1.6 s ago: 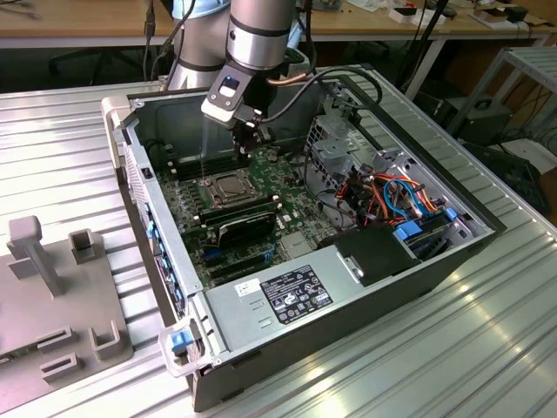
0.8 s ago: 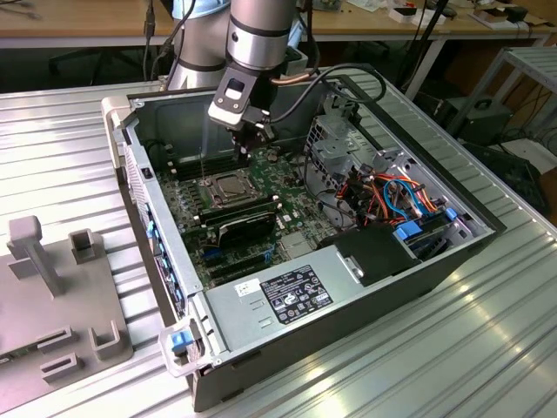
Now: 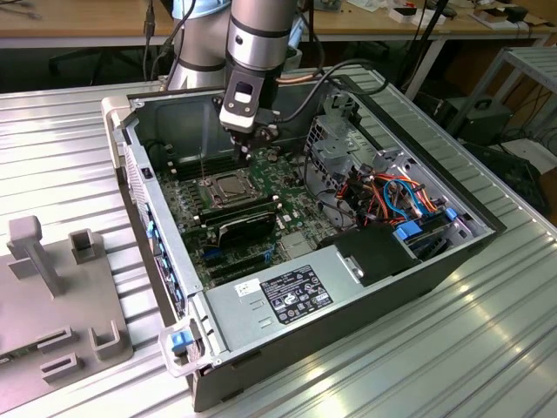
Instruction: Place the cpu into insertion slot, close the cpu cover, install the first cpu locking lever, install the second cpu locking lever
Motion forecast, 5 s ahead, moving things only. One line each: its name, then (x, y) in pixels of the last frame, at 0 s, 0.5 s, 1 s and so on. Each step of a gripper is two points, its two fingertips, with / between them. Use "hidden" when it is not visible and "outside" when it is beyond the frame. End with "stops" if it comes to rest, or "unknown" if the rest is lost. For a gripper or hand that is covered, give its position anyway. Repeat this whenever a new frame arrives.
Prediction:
gripper: (241, 157)/(241, 156) (241, 156)/(240, 156) (240, 156)/(240, 156) (240, 156)/(240, 156) (240, 156)/(240, 156) (240, 156)/(239, 156) (239, 156)/(239, 156) (238, 157)/(237, 157) (235, 159)/(235, 159) (232, 161)/(232, 161) (228, 164)/(228, 164)

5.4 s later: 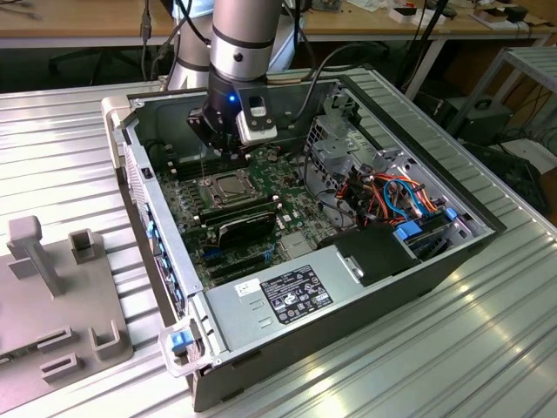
gripper: (226, 165)/(226, 165) (224, 166)/(223, 166) (218, 167)/(218, 167) (218, 166)/(218, 166) (218, 166)/(218, 166) (218, 166)/(218, 166) (218, 166)/(217, 166) (214, 168)/(214, 168) (214, 168)/(213, 168) (209, 169)/(209, 169) (205, 170)/(205, 170)

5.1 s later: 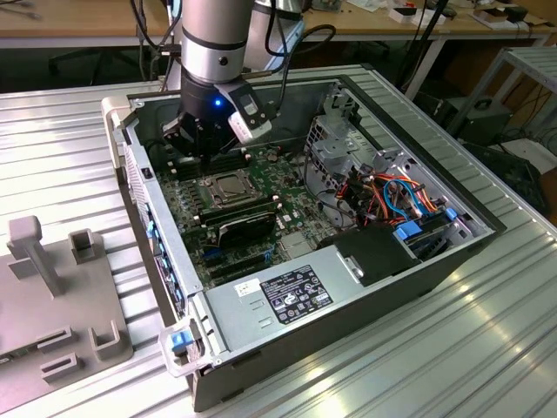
thin metal CPU locking lever: (202, 165) (202, 165) (203, 166) (207, 166) (211, 166) (215, 167) stops
gripper: (204, 169)/(204, 169) (202, 165)/(202, 165) (201, 162)/(200, 162) (199, 160)/(199, 160) (202, 159)/(202, 159) (206, 159)/(205, 159) (206, 159)/(205, 159) (206, 159)/(205, 159) (206, 159)/(205, 159) (207, 159)/(206, 159) (211, 160)/(210, 160)

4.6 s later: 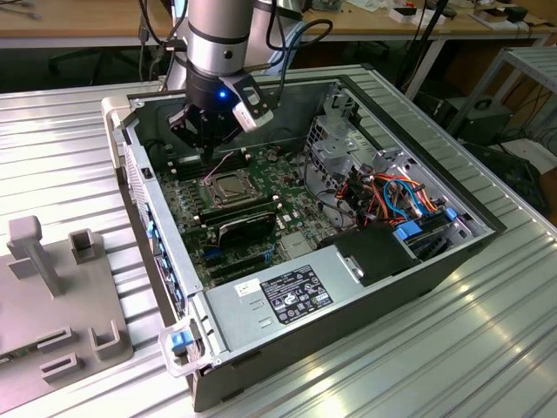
gripper: (207, 159)/(207, 160) (211, 160)/(211, 160) (215, 160)/(215, 160) (219, 160)/(219, 160) (219, 160)/(219, 160) (222, 159)/(222, 159) (227, 158)/(227, 158) (228, 160)/(228, 160) (231, 163)/(230, 163) stops

